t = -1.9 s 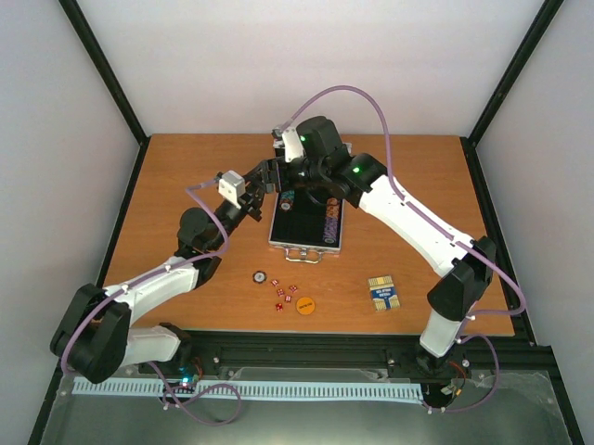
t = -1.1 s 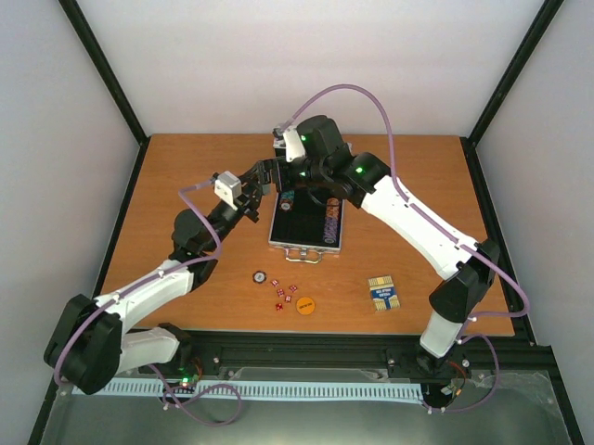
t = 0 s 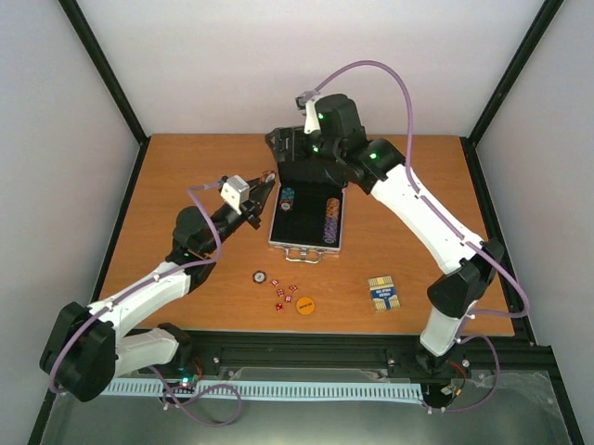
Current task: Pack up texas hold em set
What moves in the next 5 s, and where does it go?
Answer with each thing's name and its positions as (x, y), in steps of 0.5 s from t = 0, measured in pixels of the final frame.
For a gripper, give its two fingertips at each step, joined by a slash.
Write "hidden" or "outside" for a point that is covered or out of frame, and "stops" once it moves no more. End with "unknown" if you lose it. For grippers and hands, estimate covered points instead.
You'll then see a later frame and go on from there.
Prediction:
stack of brown poker chips: (269, 177) (283, 186) (289, 197) (290, 205) (288, 204) hidden hidden hidden hidden hidden hidden
robot's left gripper: (271, 178)/(274, 181) (281, 191)/(283, 194) (290, 198)/(291, 200) (285, 208)/(286, 210) (280, 210)/(281, 212) (282, 209)/(283, 211) (282, 210)/(282, 213) (280, 212)/(281, 215) (281, 213)/(281, 217) (280, 205)/(281, 214) (277, 194)/(279, 210)
robot's right gripper: (267, 138)/(301, 134) (319, 145)/(356, 142) (343, 161)/(380, 161) (353, 168)/(388, 169) (358, 175)/(392, 177) (360, 176)/(394, 179) stops

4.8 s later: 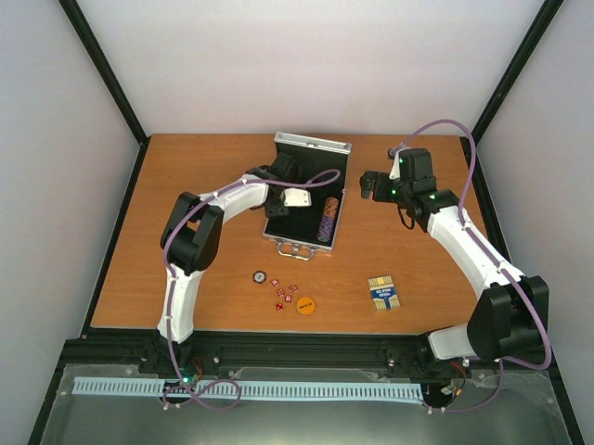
robot's left gripper: (278, 197)/(279, 212) (276, 185)/(279, 206) (275, 178)/(280, 207) (269, 164)/(280, 196) (211, 152)/(247, 168) (162, 162)/(206, 161) (159, 172)/(203, 169) (153, 175)/(197, 172) stops
robot's right gripper: (361, 180)/(394, 183) (360, 180)/(393, 184) (359, 181)/(391, 184) (357, 185)/(389, 188) (307, 224)/(339, 214) (251, 276)/(278, 254) (246, 288)/(268, 268) (248, 285)/(268, 268) (252, 283)/(270, 268) (254, 282)/(268, 270) (257, 278)/(266, 271)

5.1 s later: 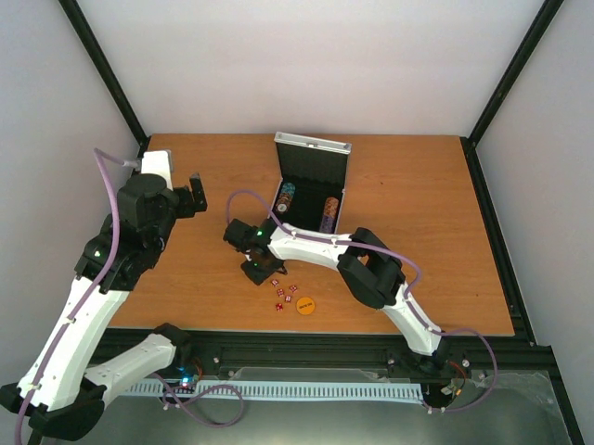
robot's left gripper: (153, 179)/(198, 175) (151, 179)/(196, 175) (145, 179)/(191, 175) (142, 181)/(187, 176) (140, 184)/(186, 179) stops
robot's right gripper: (256, 280)/(268, 270) (252, 284)/(272, 267) (244, 290)/(263, 271) (247, 293)/(264, 275) (251, 285)/(268, 270) (252, 282)/(264, 271) (253, 280)/(263, 271) (254, 273)/(264, 263) (245, 280)/(269, 256) (245, 280)/(268, 259) (250, 278)/(268, 263)

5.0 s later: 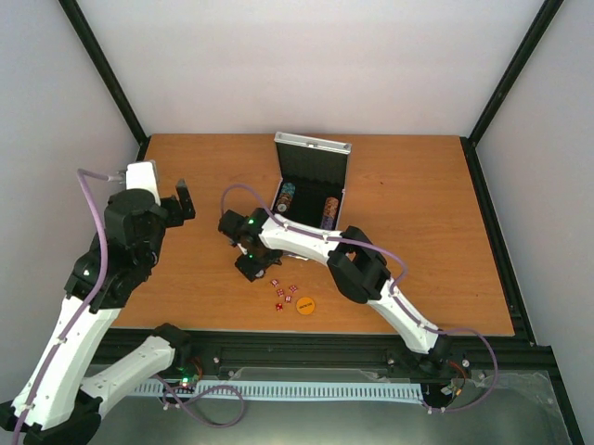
black and white round button: (259, 273) hidden hidden hidden hidden hidden hidden hidden (302, 212) (302, 212) hidden
robot's left gripper: (138, 187)/(184, 181) (136, 187)/(183, 181) (136, 187)/(183, 181) (136, 187)/(182, 181) (137, 187)/(183, 181) (142, 186)/(188, 181) (144, 186)/(189, 181) (147, 185)/(192, 181) (151, 184)/(195, 181) (154, 184)/(198, 182) (157, 184)/(201, 182)
robot's right gripper: (251, 278)/(268, 263) (256, 276)/(267, 267) (257, 275)/(267, 266) (256, 264)/(266, 255) (266, 231)/(278, 224) (273, 211)/(285, 204) (276, 213)/(288, 207) (280, 213)/(291, 207) (277, 214)/(304, 201) (292, 209)/(315, 202) (289, 213)/(310, 208)

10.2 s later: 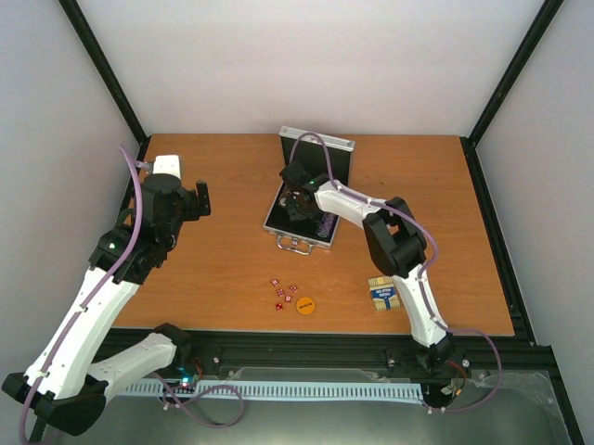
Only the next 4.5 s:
robot's right gripper: (298, 214)/(305, 212) (297, 216)/(320, 210) (286, 197)/(311, 191) (289, 205)/(313, 200) (290, 204)/(310, 200) (291, 204)/(304, 201) (302, 209)/(311, 207) (297, 209)/(320, 206) (294, 207)/(315, 205) (300, 207)/(306, 206)

